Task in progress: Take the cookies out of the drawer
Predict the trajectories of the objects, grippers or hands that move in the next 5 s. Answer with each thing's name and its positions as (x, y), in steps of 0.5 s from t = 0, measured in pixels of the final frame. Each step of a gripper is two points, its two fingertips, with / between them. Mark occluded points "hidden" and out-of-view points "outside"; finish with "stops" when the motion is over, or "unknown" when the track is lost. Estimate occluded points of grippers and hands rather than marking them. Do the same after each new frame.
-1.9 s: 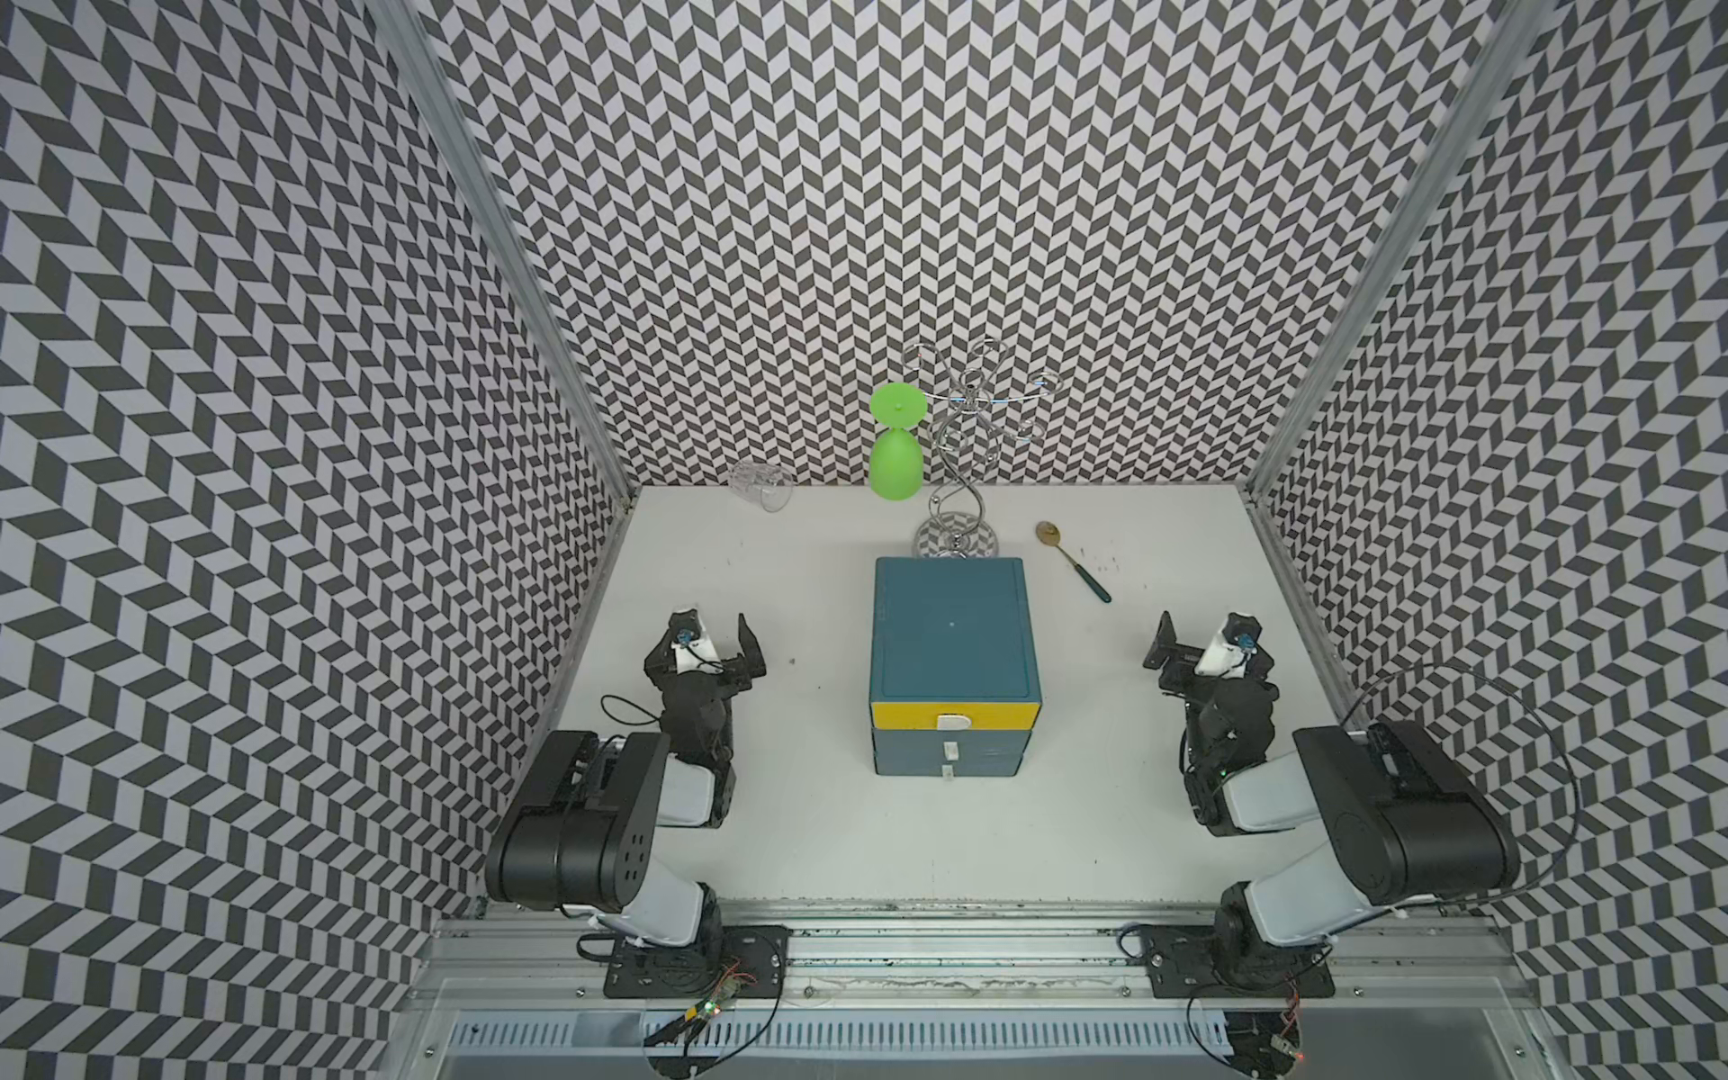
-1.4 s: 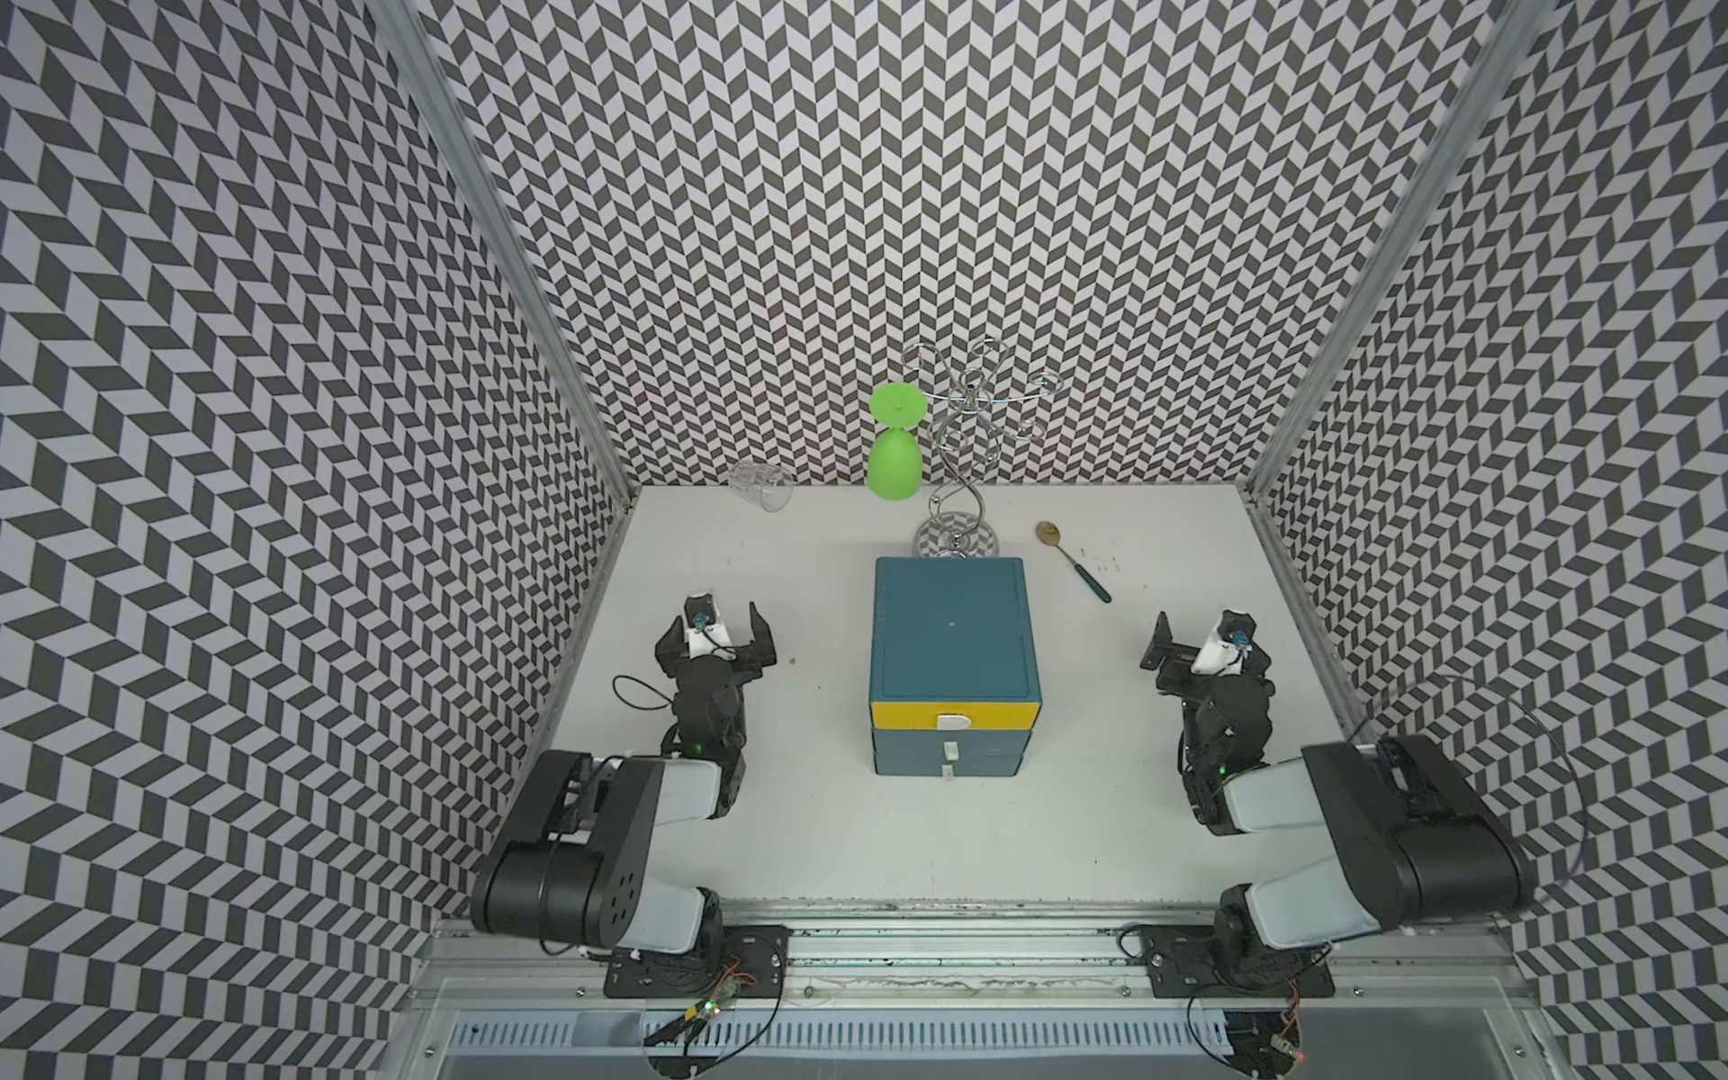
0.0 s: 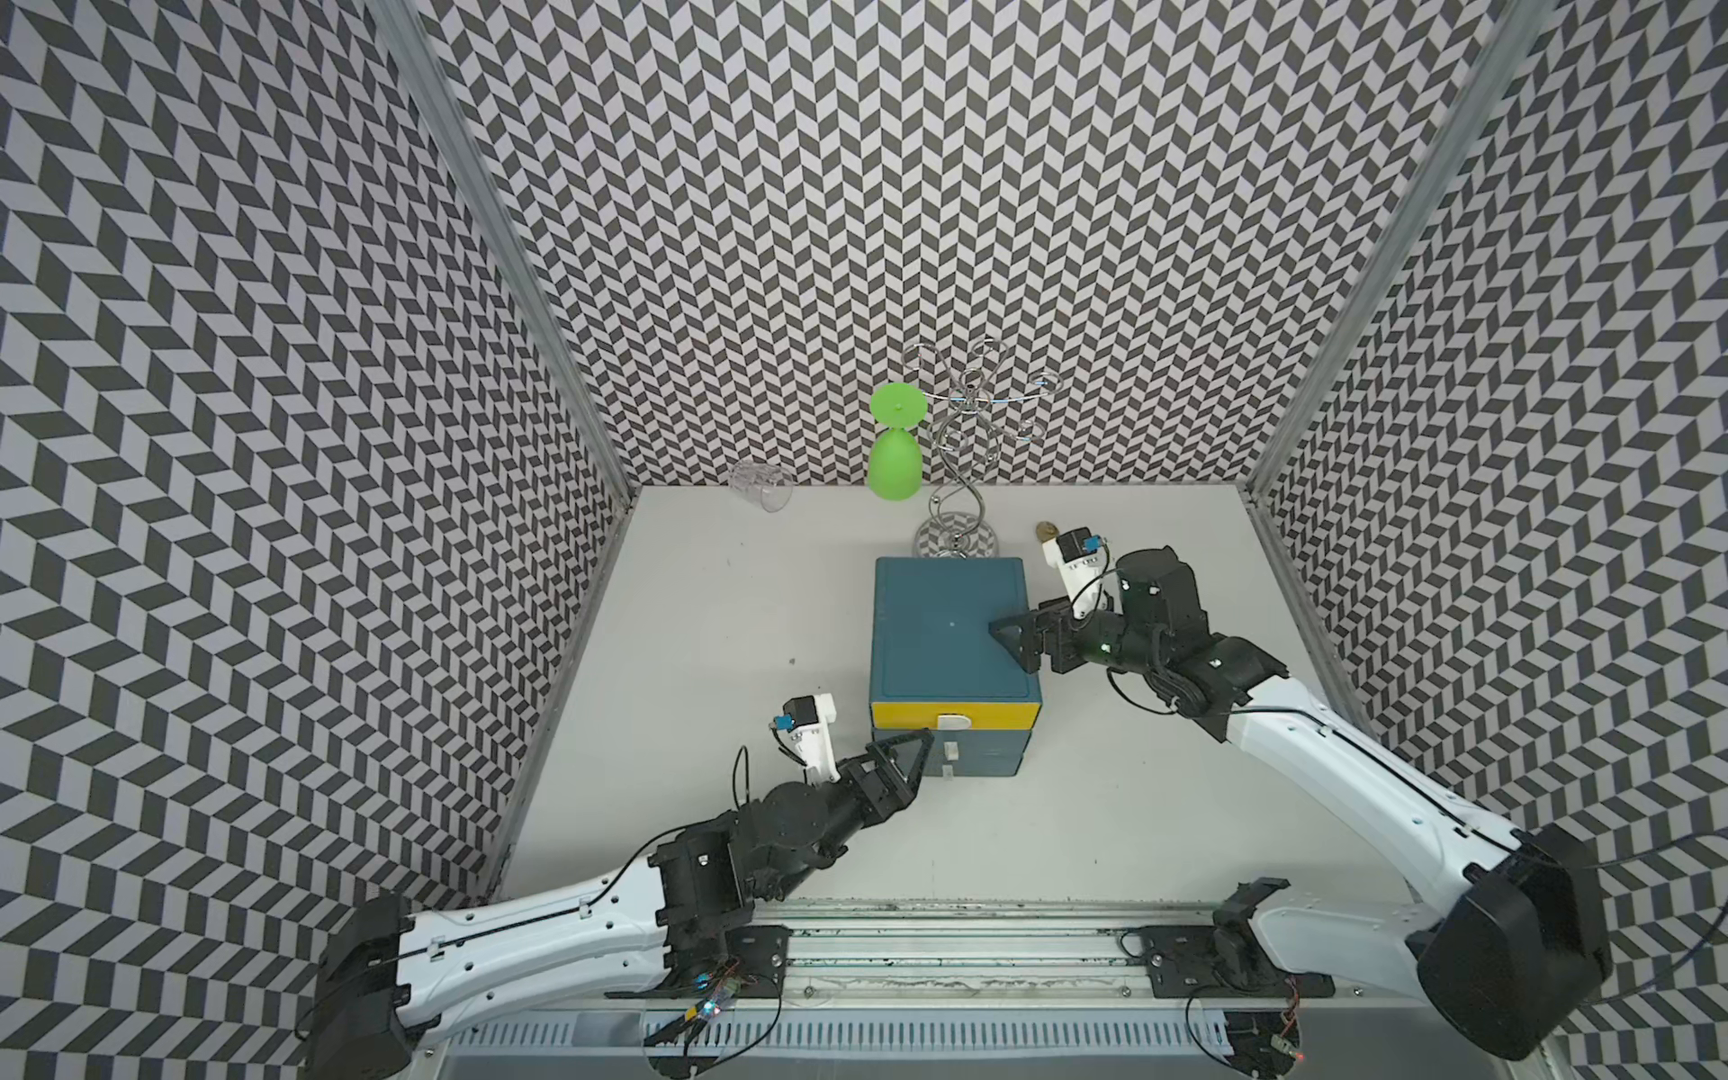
teal drawer cabinet: (953, 664) (950, 655) (946, 646) (942, 637) (942, 637) (942, 637) (940, 637) (935, 640) stops
yellow drawer: (953, 672) (949, 662) (944, 653) (940, 643) (940, 643) (940, 643) (937, 643) (932, 646) (927, 661) (922, 696) (921, 721)
robot's left gripper: (894, 750)/(929, 734) (886, 722)/(917, 705) (876, 706)/(902, 689) (911, 727)/(926, 705) (926, 700)/(936, 674) (925, 698)/(935, 673) (925, 691)/(933, 673) (923, 689)/(929, 675) (916, 712)/(922, 700) (918, 753)/(924, 742) (918, 786)/(923, 773)

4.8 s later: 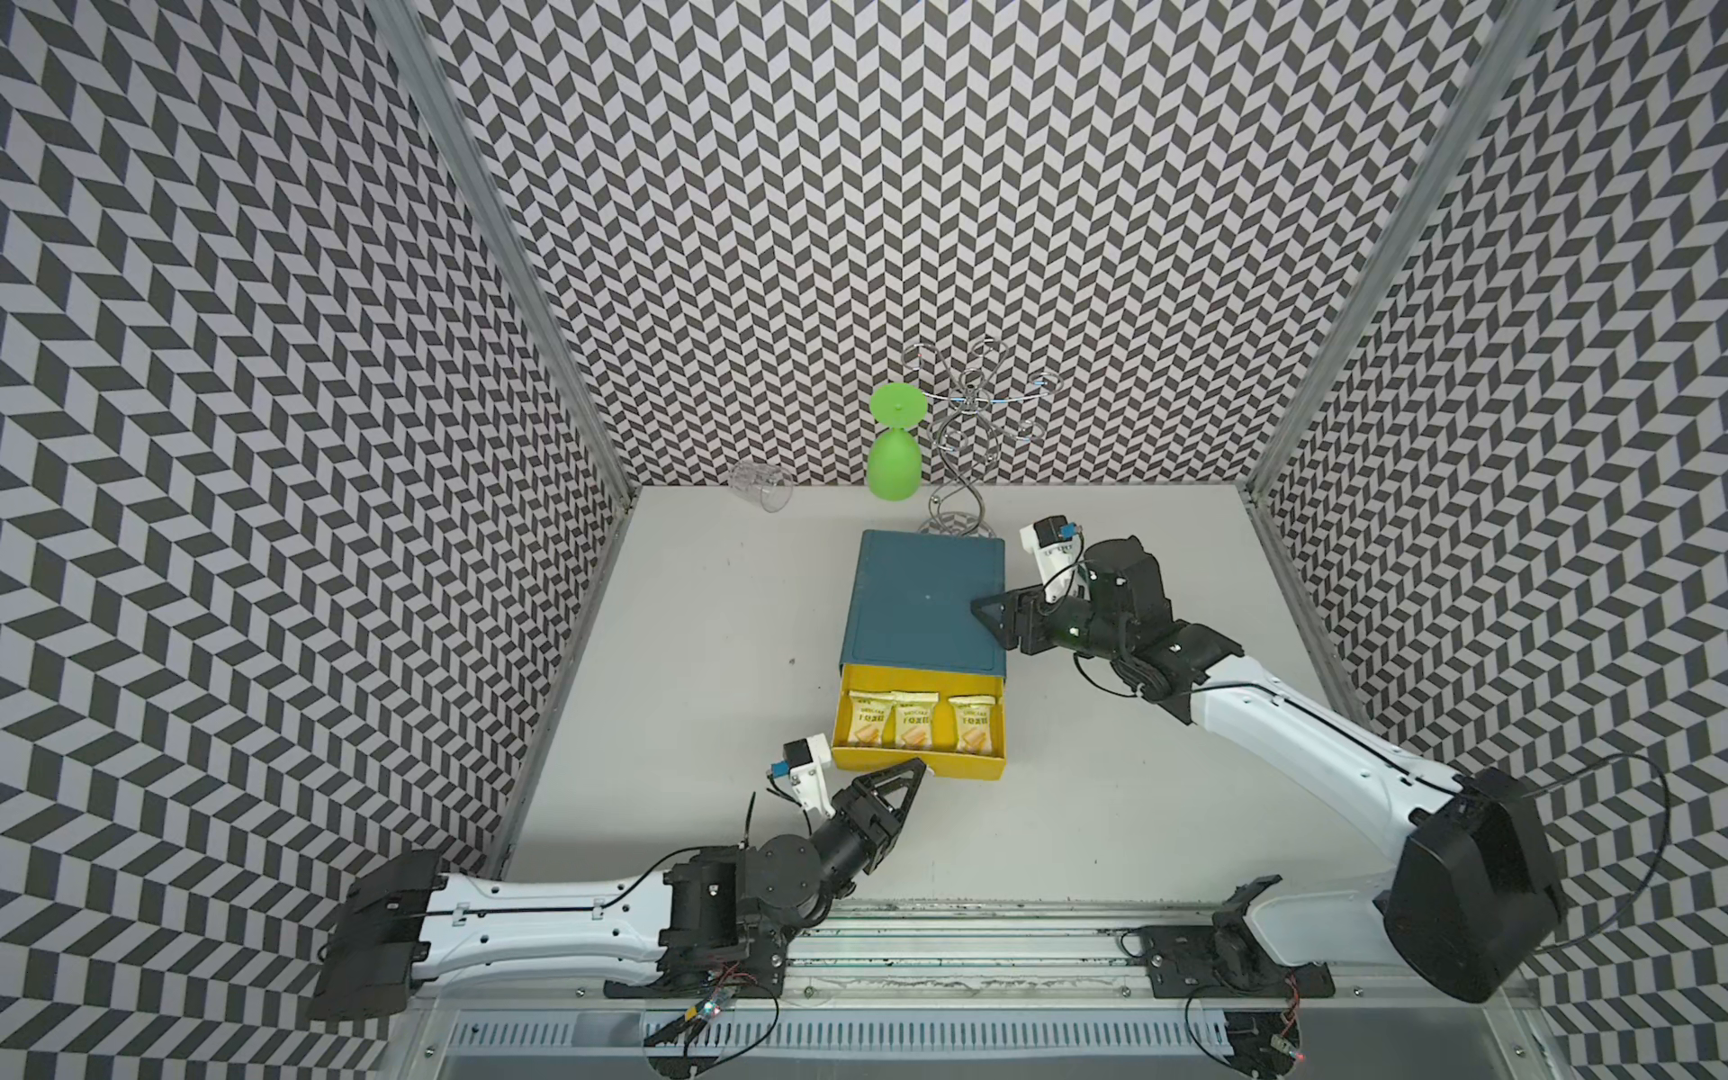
teal drawer cabinet: (923, 637) (923, 637) (923, 637) (923, 637) (923, 637) (923, 637) (923, 637) (926, 636) (937, 627) (950, 618) (953, 616)
yellow drawer: (921, 718) (921, 724) (920, 729) (919, 730) (918, 732) (918, 732) (918, 732) (921, 730) (941, 718) (976, 705) (983, 702)
yellow cookie packet: (913, 721) (913, 728) (913, 735) (913, 737) (913, 740) (913, 740) (913, 740) (916, 737) (935, 724) (966, 712) (972, 710)
yellow cookie packet: (972, 724) (972, 731) (972, 738) (972, 740) (972, 742) (972, 742) (972, 742) (975, 740) (994, 725) (1023, 704) hidden
yellow cookie packet: (867, 718) (867, 727) (867, 735) (867, 736) (867, 737) (867, 737) (867, 737) (870, 735) (889, 726) (922, 722) (929, 721)
robot's left gripper: (918, 780)/(924, 767) (918, 798)/(923, 784) (916, 810)/(924, 794) (914, 842)/(945, 820) (876, 794)/(931, 785) (753, 692)/(786, 682) (792, 615)/(842, 600) (833, 620)/(854, 612) (869, 617)/(887, 611) (869, 624)/(905, 619) (855, 635)/(896, 634)
robot's right gripper: (974, 605)/(1005, 598) (974, 604)/(1006, 597) (974, 604)/(1005, 597) (973, 603)/(1006, 595) (981, 600)/(1024, 589) (978, 591)/(1021, 579) (972, 596)/(1014, 586) (964, 601)/(1001, 592) (972, 584)/(1008, 579) (977, 564)/(1021, 556) (940, 633)/(986, 610)

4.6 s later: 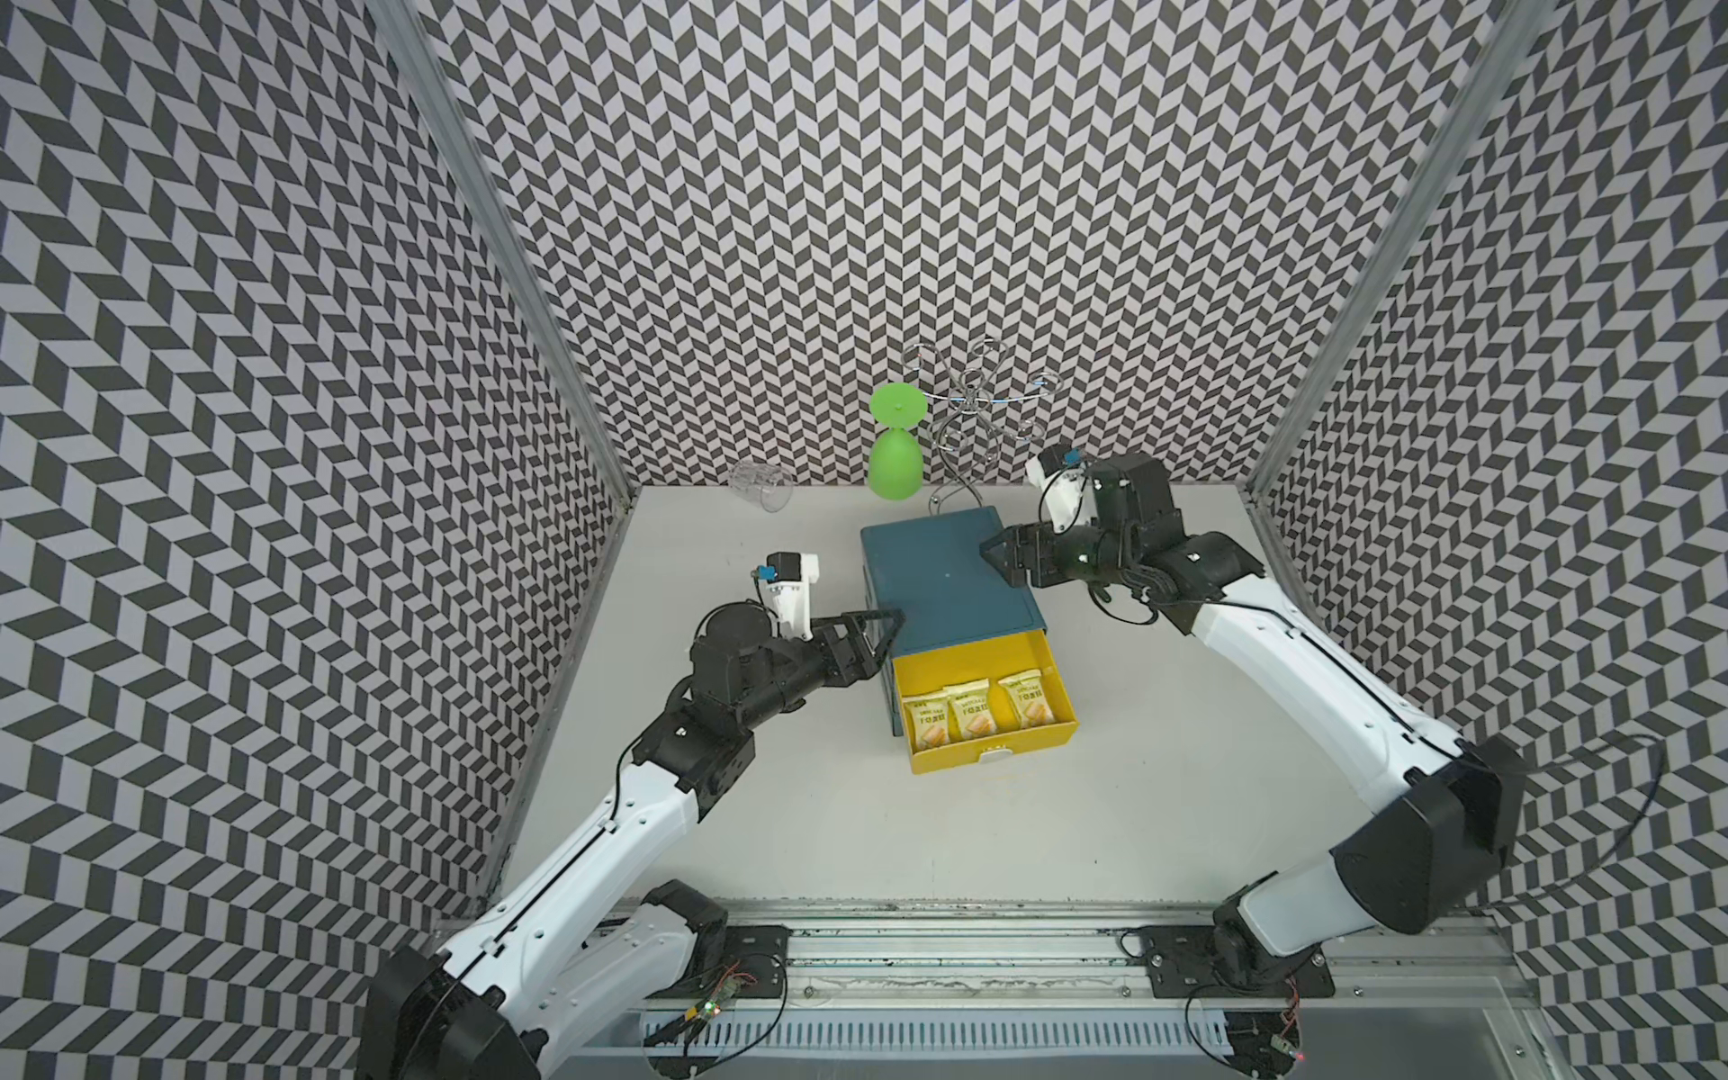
yellow cookie packet: (972, 710) (972, 710) (972, 710) (972, 710) hidden hidden hidden (994, 686) (1139, 610) (1193, 634) (1190, 652)
robot's left gripper: (865, 620)/(903, 616) (855, 638)/(896, 638) (854, 652)/(893, 654) stops
robot's right gripper: (980, 550)/(1024, 541) (943, 648)/(990, 625) (958, 709)/(1005, 686) (958, 724)/(1007, 701) (957, 723)/(1004, 701) (963, 712)/(995, 696) (961, 683)/(991, 670) (979, 668)/(1009, 655) (1132, 582)/(1167, 582) (1183, 615)/(1212, 622) (1181, 648)/(1220, 657)

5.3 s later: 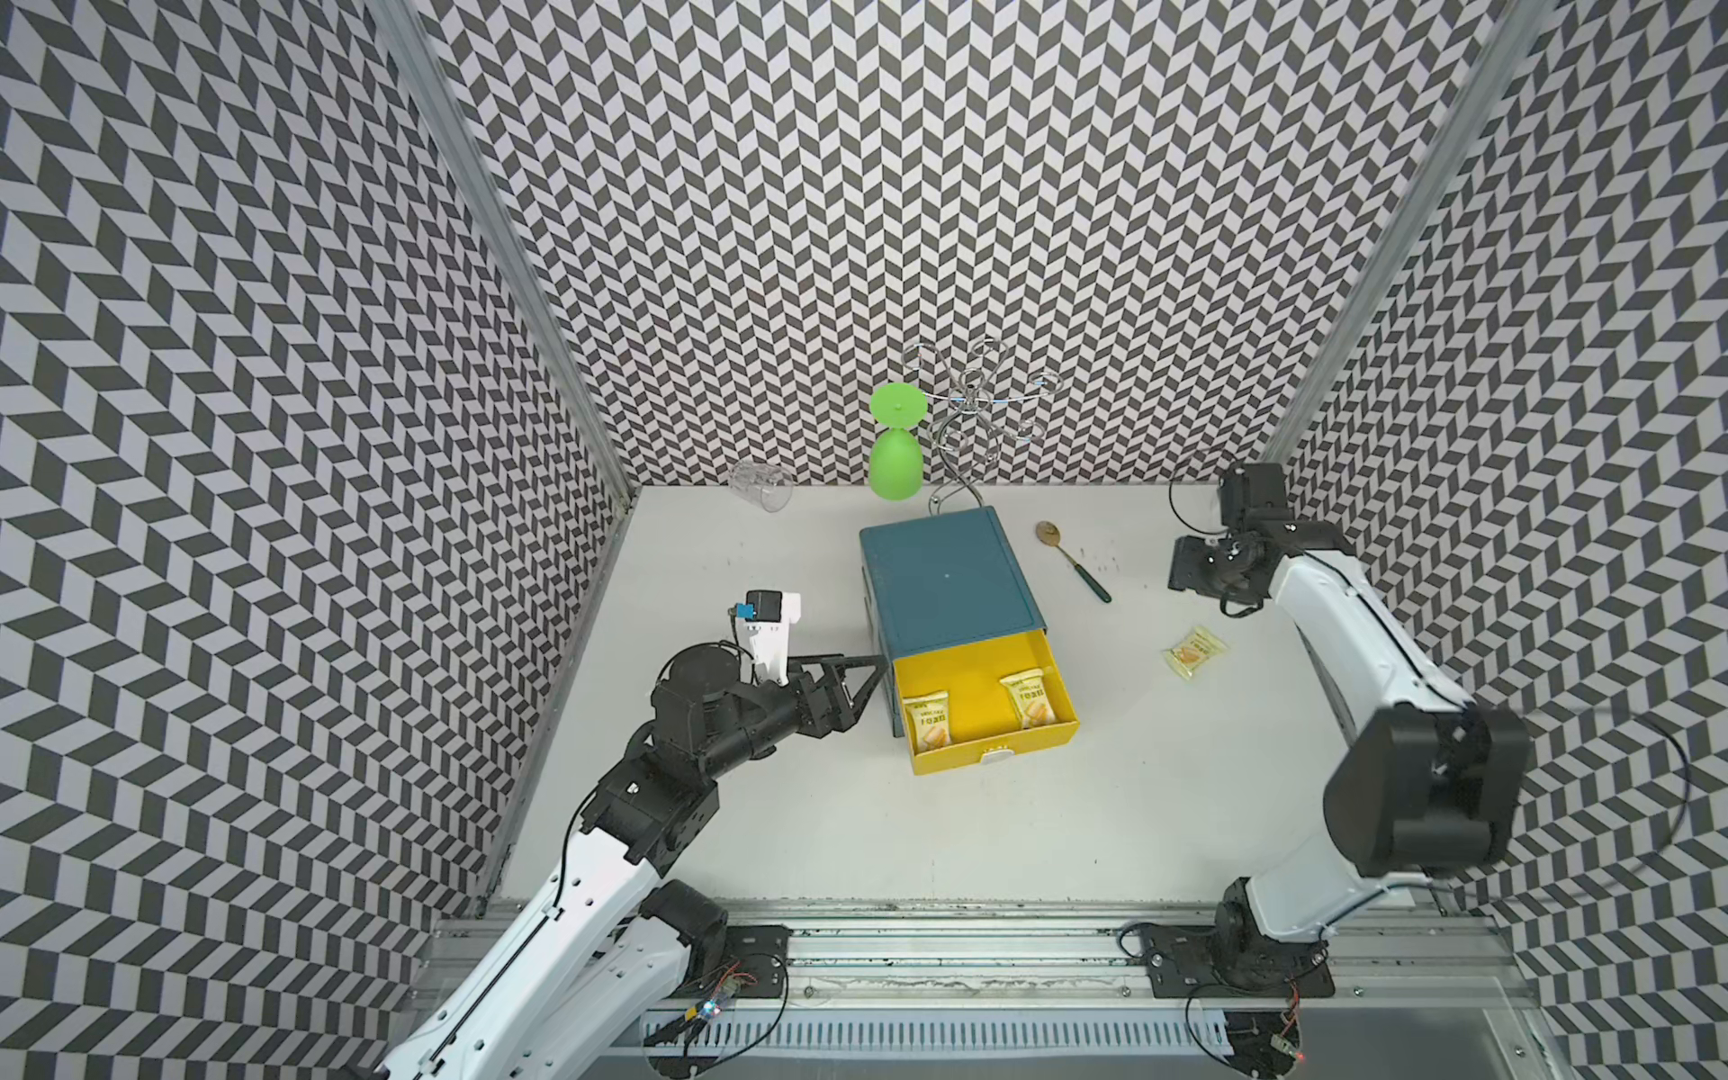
robot's left gripper: (846, 660)/(886, 663) (898, 718)/(929, 728) (909, 718)/(939, 724) (916, 716)/(945, 721) (915, 714)/(944, 719) (917, 711)/(947, 716) stops
robot's right gripper: (1170, 571)/(1213, 580) (976, 675)/(1005, 662) (991, 692)/(1014, 683) (999, 681)/(1023, 672) (961, 695)/(983, 686) (984, 654)/(1012, 645) (1000, 663)/(1030, 653) (985, 685)/(1035, 663) (991, 684)/(1029, 665) (994, 668)/(1008, 662) (1004, 658)/(1011, 655)

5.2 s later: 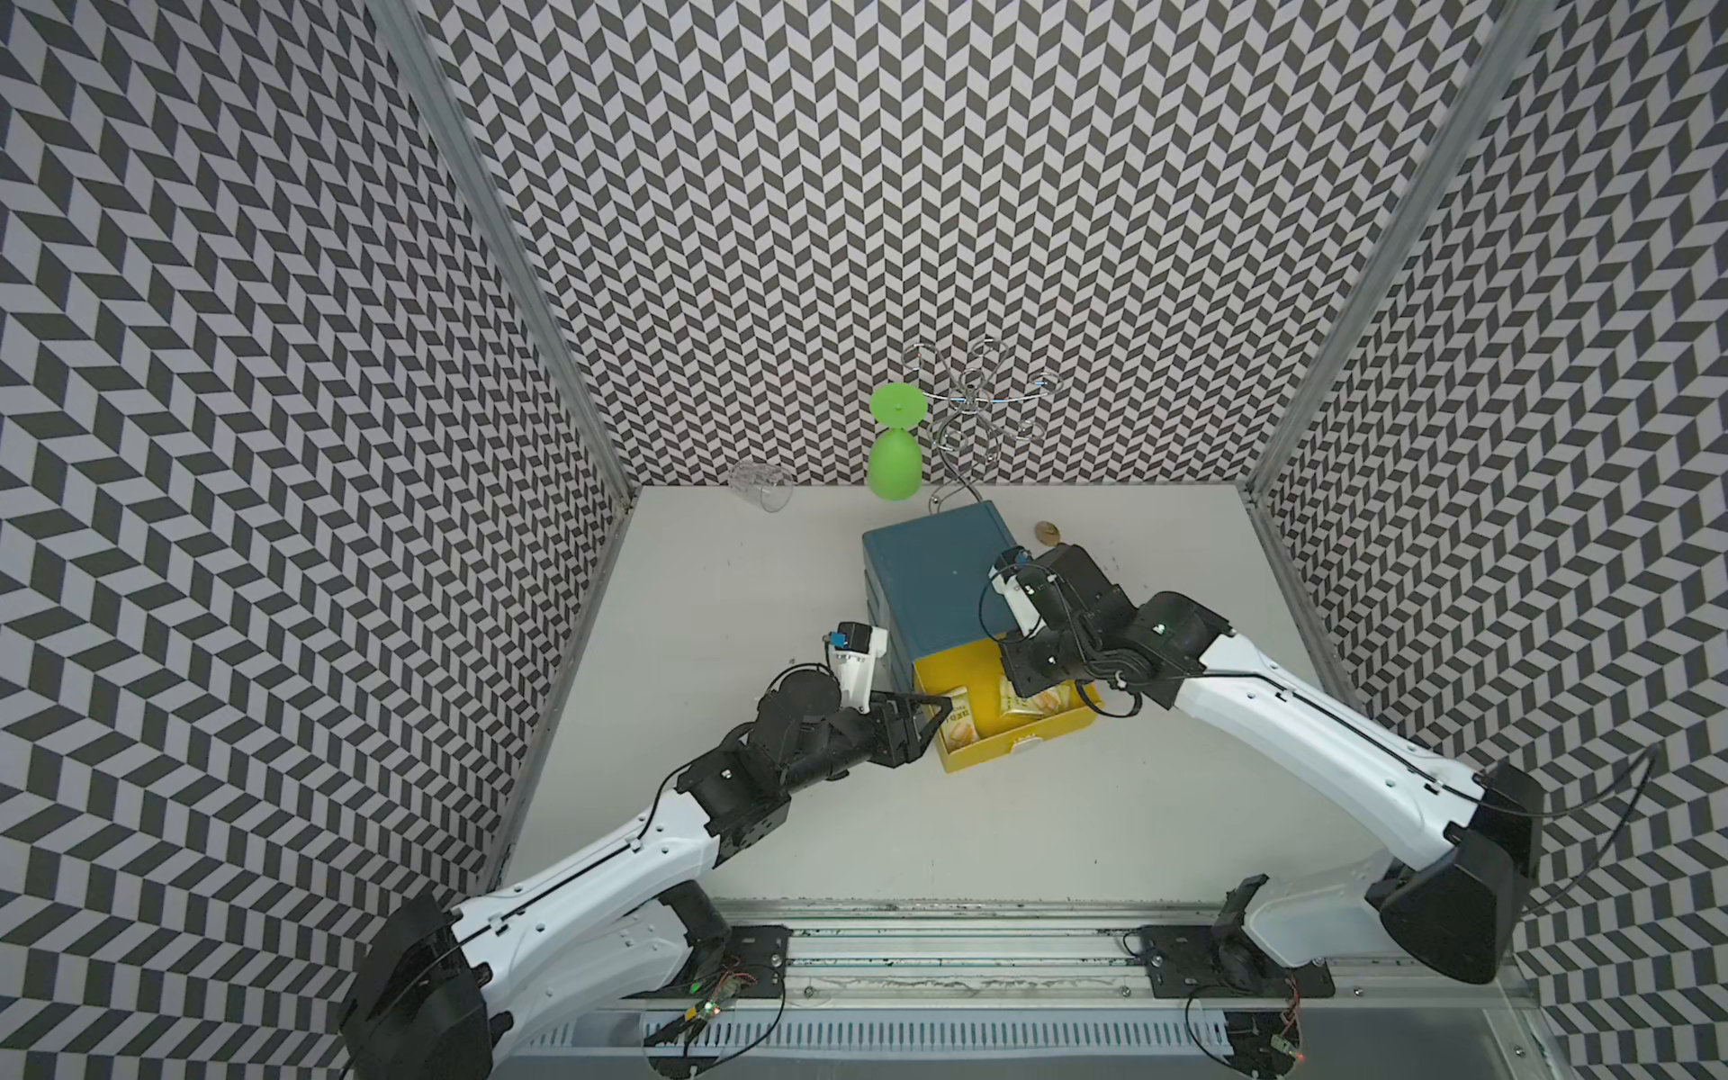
robot's right gripper: (1005, 654)/(1012, 651) (991, 675)/(1038, 651) (1001, 700)/(1047, 671) (1001, 690)/(1029, 673) (1004, 676)/(1020, 668) (1009, 661)/(1025, 653) (1000, 699)/(1044, 671) (979, 721)/(1026, 686) (992, 697)/(1013, 683) (1008, 671)/(1010, 670) (1020, 653)/(1022, 652)

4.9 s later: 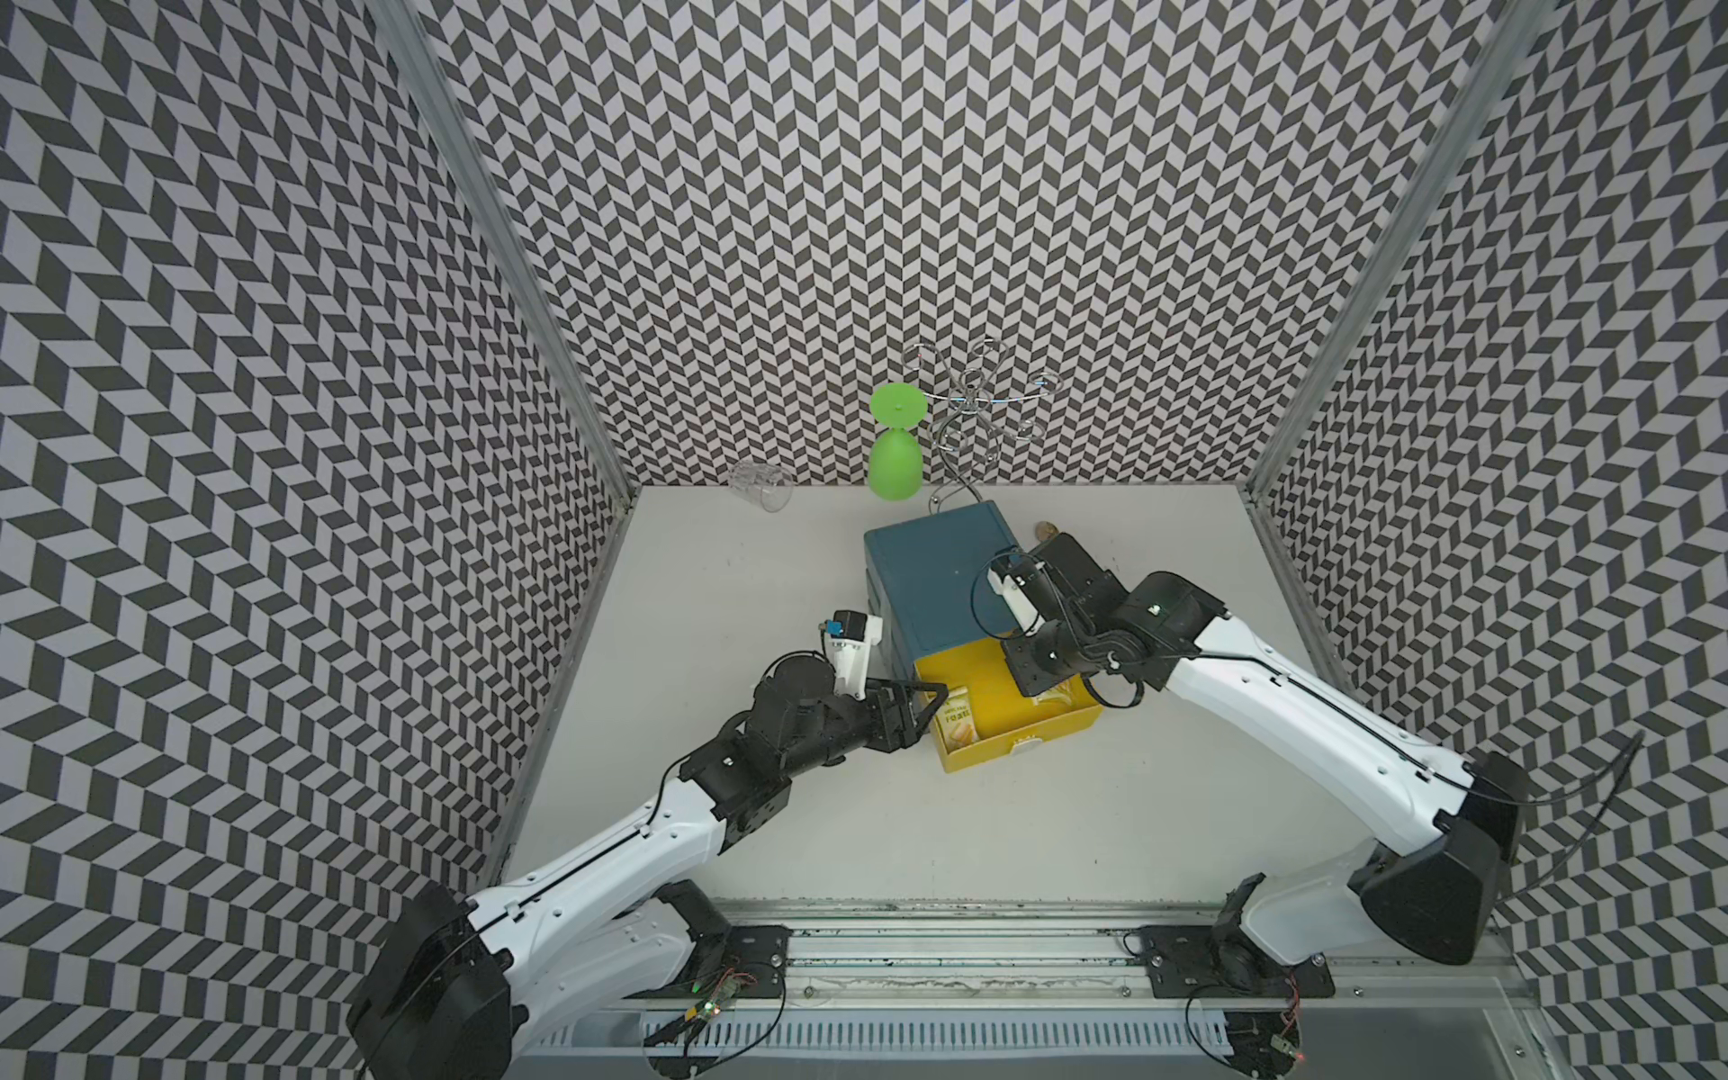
yellow drawer: (1004, 694) (1004, 694) (1004, 694) (1004, 694) (1002, 694) (1002, 694) (1002, 694) (1002, 694) (995, 694) (968, 700) (961, 702)
yellow cookie packet: (1048, 683) (1037, 675) (1037, 651) (1156, 570) (1164, 632) (1137, 632) (1134, 632) hidden hidden hidden hidden
yellow cookie packet: (953, 715) (953, 715) (953, 715) (953, 715) (950, 715) (950, 715) (950, 715) hidden (942, 715) (914, 711) hidden
robot's left gripper: (912, 685)/(943, 689) (912, 685)/(943, 689) (912, 685)/(944, 688) (911, 682)/(943, 686) (905, 677)/(938, 680) (893, 678)/(937, 681) (889, 616)/(940, 628) (969, 683)/(1023, 706) (983, 662)/(1025, 676) (947, 642)/(997, 659) (924, 680)/(981, 702)
robot's right gripper: (1019, 654)/(1021, 653) (1015, 650)/(1017, 649) (1028, 613)/(1030, 612) (1155, 525)/(1157, 525) (1154, 596)/(1156, 596) (1129, 593)/(1159, 595) (1109, 542)/(1148, 546) (1053, 646)/(1090, 638) (1048, 684)/(1074, 677) (1020, 707)/(1043, 702) (1015, 708)/(1037, 704)

